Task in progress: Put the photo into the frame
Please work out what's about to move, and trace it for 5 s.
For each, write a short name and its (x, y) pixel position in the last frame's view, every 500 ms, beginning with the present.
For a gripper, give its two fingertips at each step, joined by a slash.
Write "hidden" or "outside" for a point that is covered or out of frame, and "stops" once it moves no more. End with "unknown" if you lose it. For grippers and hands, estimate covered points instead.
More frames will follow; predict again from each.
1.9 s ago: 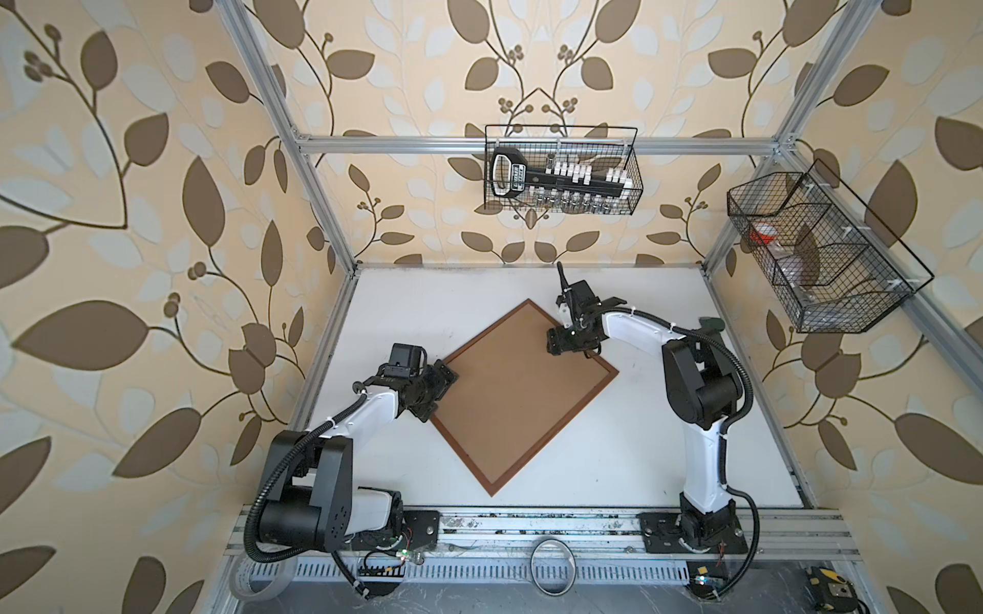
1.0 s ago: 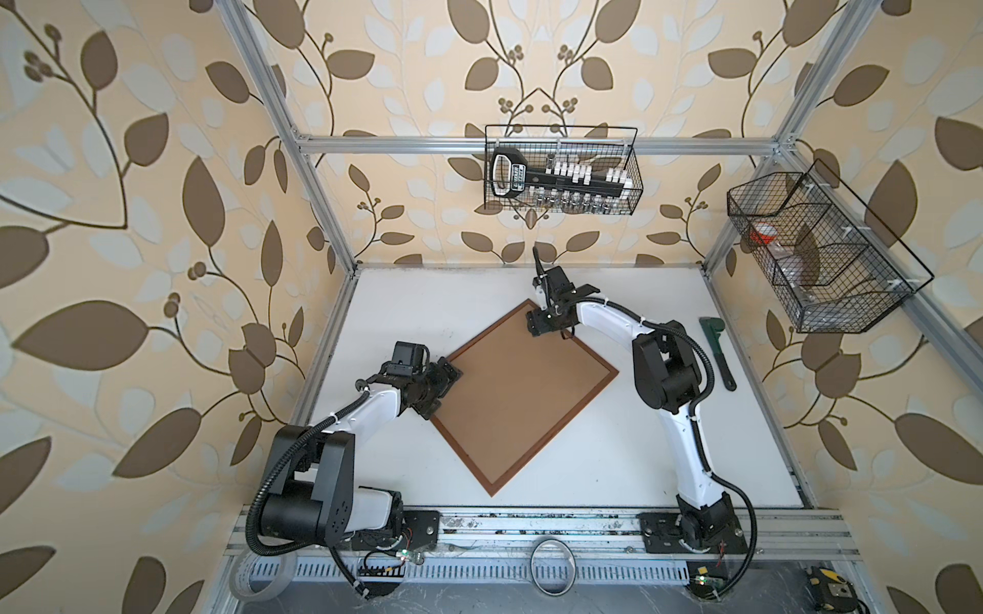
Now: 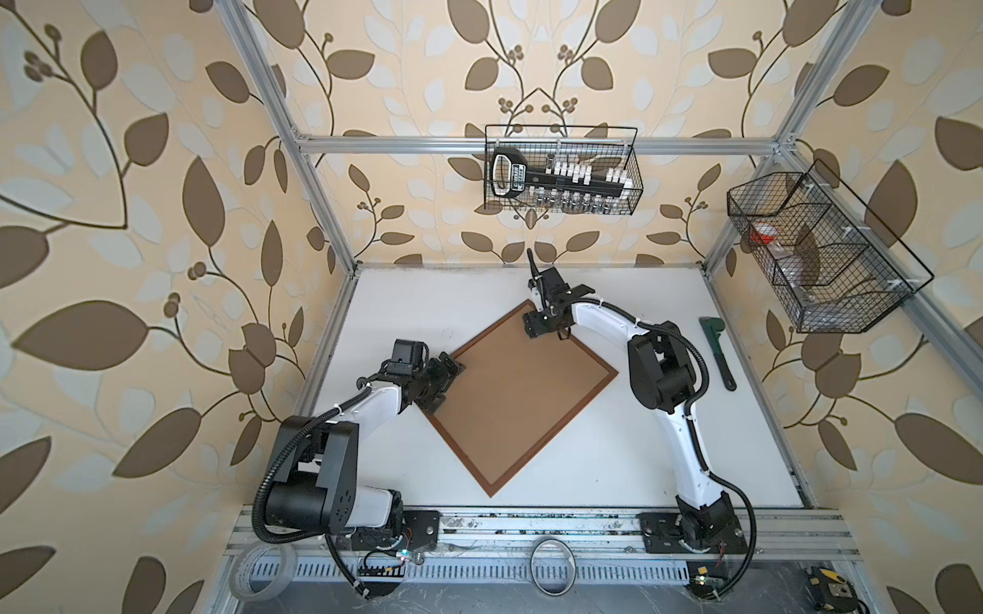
left gripper: (464, 367)/(435, 410) (464, 368)/(432, 410) (444, 379)/(404, 419) (447, 384)/(409, 427) (449, 384)/(411, 428) (450, 384)/(412, 428) (448, 384)/(410, 429) (446, 383)/(409, 426) (453, 366)/(420, 407) (461, 356)/(423, 394) (445, 392)/(401, 432)
right gripper: (525, 324)/(531, 338) (516, 328)/(522, 342) (510, 339)/(518, 353) (508, 338)/(515, 352) (502, 326)/(508, 339) (503, 323)/(508, 336) (513, 328)/(518, 342) (522, 333)/(528, 347) (525, 333)/(529, 346) (549, 330)/(550, 342) (578, 328)/(577, 340)

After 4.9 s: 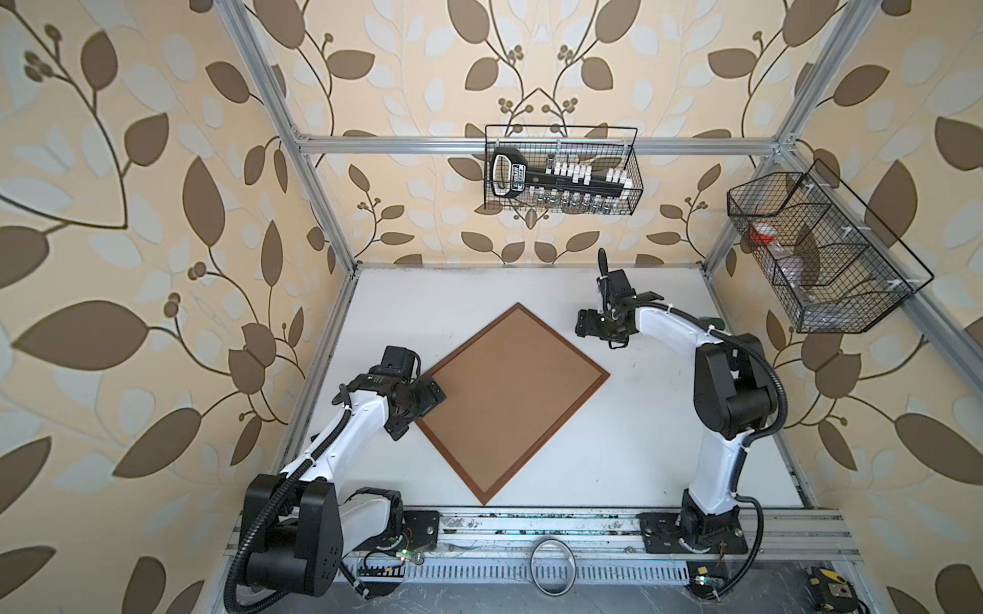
left gripper: (444, 396)/(399, 437) (450, 374)/(410, 412) (448, 350)/(409, 385) (439, 346)/(403, 379) (438, 352)/(404, 386) (439, 353)/(405, 387) (437, 351)/(407, 383) (432, 346)/(403, 379) (429, 344)/(400, 377) (431, 346)/(402, 378) (436, 348)/(405, 382)
right gripper: (578, 324)/(578, 336) (578, 346)/(576, 357) (594, 365)/(593, 375) (600, 362)/(600, 374) (589, 357)/(588, 368) (582, 363)/(580, 373) (572, 363)/(570, 370) (567, 364)/(566, 370) (563, 364)/(563, 372) (557, 362)/(560, 373) (555, 355)/(556, 367)

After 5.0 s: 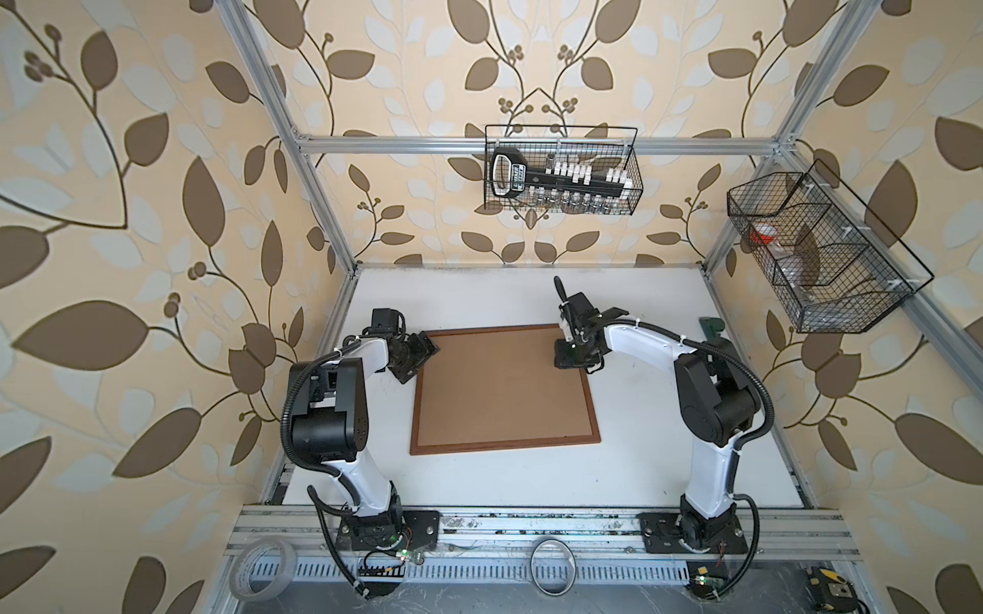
brown wooden picture frame: (499, 387) (499, 387) (499, 387) (499, 387) (486, 384) (477, 383) (485, 387) (500, 391) stops
brown backing board: (499, 387) (499, 387) (499, 387) (499, 387) (487, 381) (479, 379) (486, 383) (500, 390) stops
left gripper: (436, 348)/(405, 382) (430, 347)/(401, 385) (432, 345)/(402, 384) (434, 343)/(405, 380) (425, 339)/(396, 375) (418, 338)/(389, 373) (425, 337)/(396, 372) (437, 335)/(409, 371) (440, 342)/(411, 378) (438, 352)/(403, 388) (436, 362)/(395, 398)
right gripper: (555, 355)/(556, 367) (558, 333)/(556, 344) (558, 335)/(556, 345) (556, 333)/(555, 344) (551, 327)/(550, 335) (547, 328)/(546, 334) (534, 342)/(533, 348) (514, 362)/(512, 368) (542, 347)/(541, 353) (562, 367)/(560, 374) (571, 402)/(570, 410)

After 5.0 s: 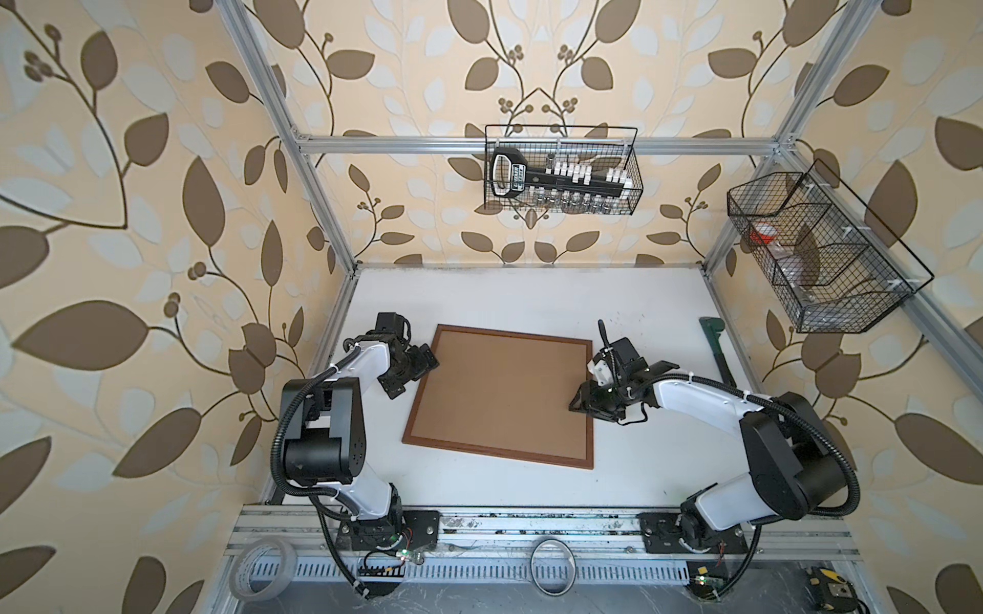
brown wooden picture frame: (505, 393) (498, 390) (484, 379) (495, 371) stops
brown backing board: (505, 393) (498, 390) (485, 367) (496, 356) (496, 357) (495, 359) stops
left gripper: (436, 362)/(395, 398) (433, 358)/(398, 394) (425, 355)/(389, 390) (433, 355)/(399, 390) (462, 361)/(449, 392) (505, 377)/(498, 398) (531, 388)/(520, 400) stops
right gripper: (571, 402)/(570, 410) (564, 399)/(564, 404) (558, 362)/(559, 368) (536, 359)/(538, 364) (536, 361)/(538, 366) (533, 363)/(536, 368) (531, 363)/(534, 367) (550, 359)/(556, 366) (582, 354)/(592, 364) (583, 370)/(588, 382) (568, 390)/(566, 401)

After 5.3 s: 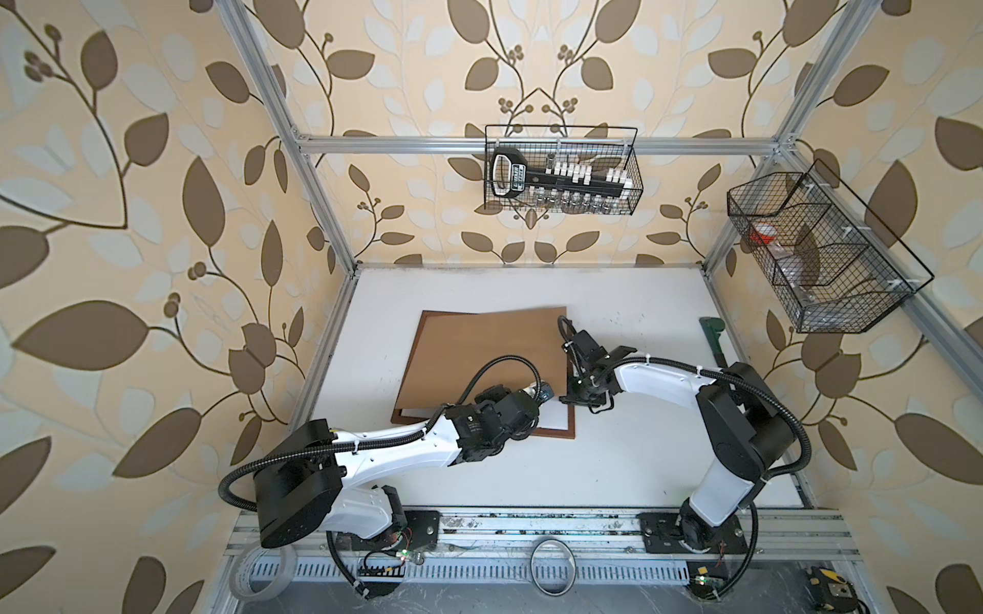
right gripper: (564, 393)/(561, 402) (566, 394)/(563, 403) (567, 394)/(564, 404) (567, 387)/(564, 397) (566, 368)/(565, 379) (565, 350)/(566, 362) (564, 342)/(565, 355) (563, 342)/(564, 355) (562, 342)/(564, 354) (566, 338)/(566, 350) (578, 333)/(576, 343)

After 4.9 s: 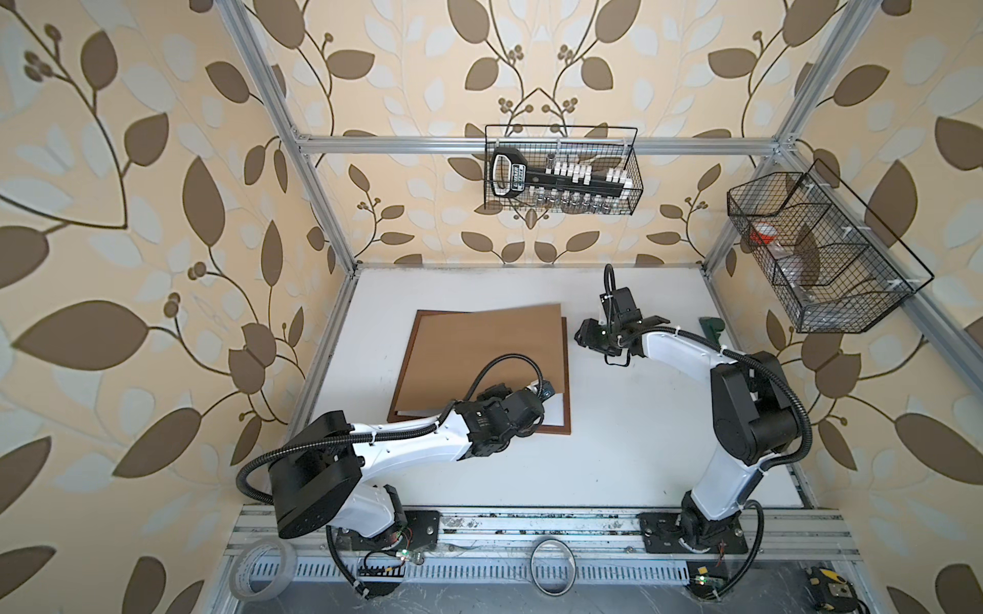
brown wooden picture frame: (485, 370) (485, 370) (485, 370) (485, 370) (494, 371) (504, 373) (503, 372) (501, 372) (501, 371) (506, 371) (511, 371)
brown backing board: (484, 359) (485, 368) (485, 368) (485, 368) (494, 370) (504, 371) (503, 371) (501, 370) (501, 370) (506, 371) (511, 371)
left gripper: (534, 391)/(522, 401) (538, 402)/(531, 421) (492, 383)/(473, 410) (422, 348)/(375, 378) (431, 352)/(389, 385) (439, 355)/(404, 393) (438, 356)/(405, 393) (435, 355)/(402, 391) (435, 354)/(403, 390) (440, 354)/(407, 389) (445, 353)/(411, 389)
right gripper: (578, 332)/(576, 342) (578, 338)/(578, 347) (574, 344)/(572, 353) (564, 353)/(561, 362) (573, 360)/(570, 369) (582, 367)/(579, 376) (580, 371)/(576, 379) (574, 374)/(571, 381) (569, 374)/(566, 380) (561, 368)/(559, 375) (554, 363)/(553, 370)

